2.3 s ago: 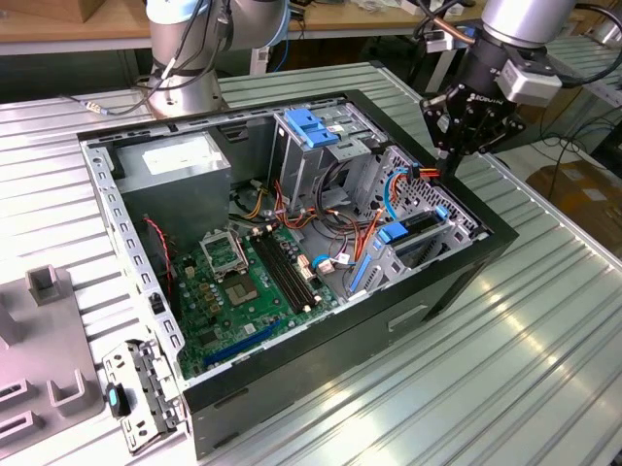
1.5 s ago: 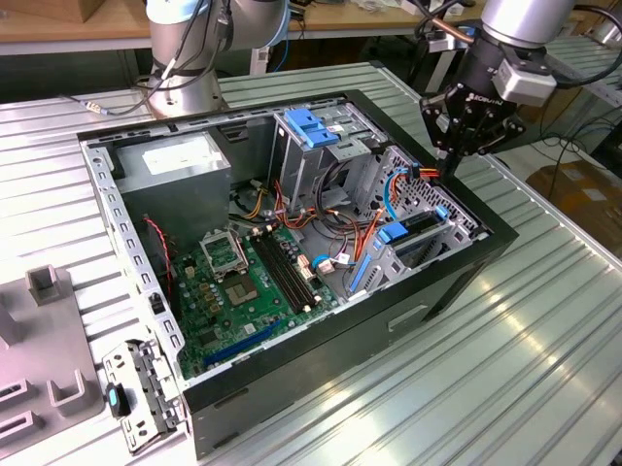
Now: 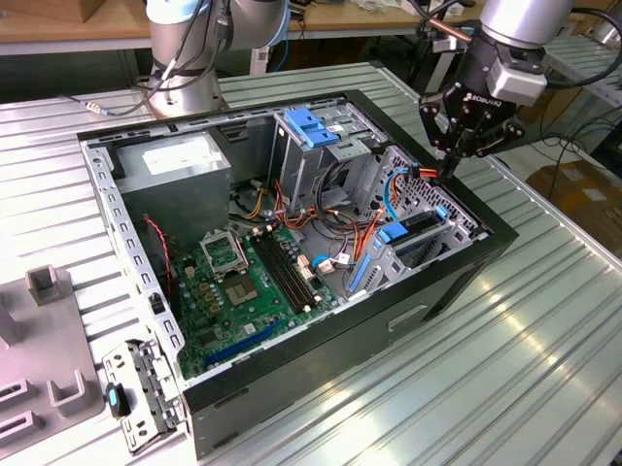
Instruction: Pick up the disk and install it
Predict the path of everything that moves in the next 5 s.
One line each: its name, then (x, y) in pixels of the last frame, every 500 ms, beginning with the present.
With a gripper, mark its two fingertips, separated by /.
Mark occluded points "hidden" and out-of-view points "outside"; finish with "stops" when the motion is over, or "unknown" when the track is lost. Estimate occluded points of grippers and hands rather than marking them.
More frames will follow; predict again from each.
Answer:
black SATA power connector with coloured wires: (440, 175) (439, 176) (437, 176) (436, 177) (434, 178) (433, 179) (431, 179) stops
gripper: (442, 170)/(447, 171) (441, 170)/(446, 171) (441, 171)/(446, 172) (438, 172)/(443, 173) (435, 173)/(440, 175) (434, 174)/(439, 175) (432, 174)/(437, 176) stops

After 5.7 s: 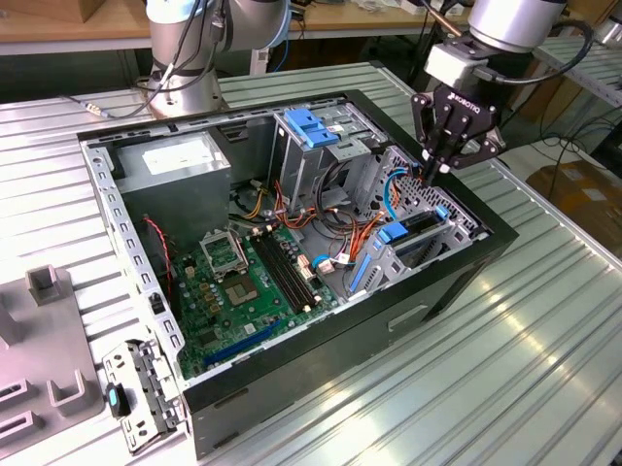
black SATA power connector with coloured wires: (426, 181) (424, 181) (424, 183) (426, 188) (426, 190) (426, 191) (424, 193) (422, 194) (422, 199) (422, 203) (422, 205)
gripper: (429, 176)/(433, 179) (428, 176)/(432, 179) (428, 179)/(432, 182) (430, 183)/(434, 186) (432, 187)/(436, 190) (431, 188)/(435, 191) (430, 189)/(433, 193) (428, 191)/(431, 195) (428, 195)/(432, 199) (428, 200)/(432, 203) (427, 202)/(431, 205)

